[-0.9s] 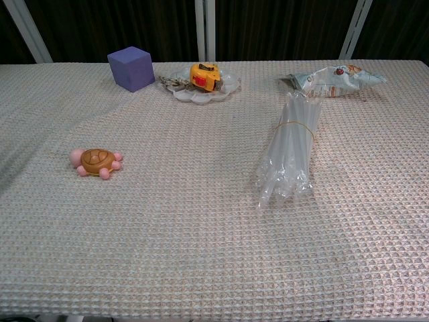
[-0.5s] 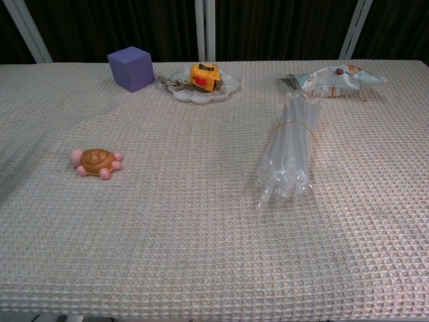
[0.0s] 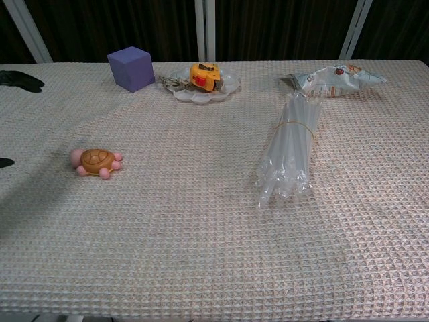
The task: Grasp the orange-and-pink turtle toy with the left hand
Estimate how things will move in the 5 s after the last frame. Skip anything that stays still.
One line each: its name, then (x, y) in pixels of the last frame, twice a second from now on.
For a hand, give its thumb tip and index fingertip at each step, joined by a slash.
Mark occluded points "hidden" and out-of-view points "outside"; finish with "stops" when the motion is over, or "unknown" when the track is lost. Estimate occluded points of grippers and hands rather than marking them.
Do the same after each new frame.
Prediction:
orange-and-pink turtle toy: (97, 162) (97, 162) (90, 161) (86, 157) (89, 159) (94, 164) (88, 164) (92, 161) (124, 146) (123, 146) (118, 150)
left robot hand: (14, 162)/(42, 91) (77, 173)/(99, 131) (85, 168)/(96, 143) (90, 162)/(91, 148) (90, 165)/(94, 147) (88, 177)/(95, 151) (88, 177)/(90, 154) (88, 174)/(91, 152) (97, 168)/(113, 132) (111, 163)/(126, 129) (117, 158)/(126, 143)

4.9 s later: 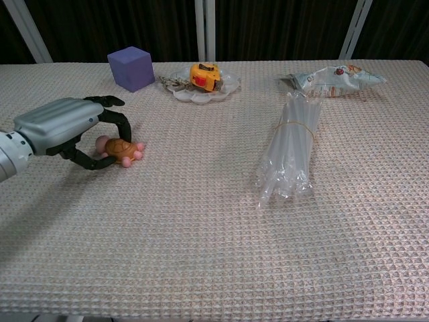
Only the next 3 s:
orange-and-pink turtle toy: (119, 150) (114, 151) (112, 156) (107, 156) (103, 156) (103, 154) (104, 151)
left robot hand: (117, 158)/(127, 143) (116, 156)/(121, 143) (114, 161)/(119, 148) (113, 165)/(117, 149) (112, 169)/(115, 150) outside outside

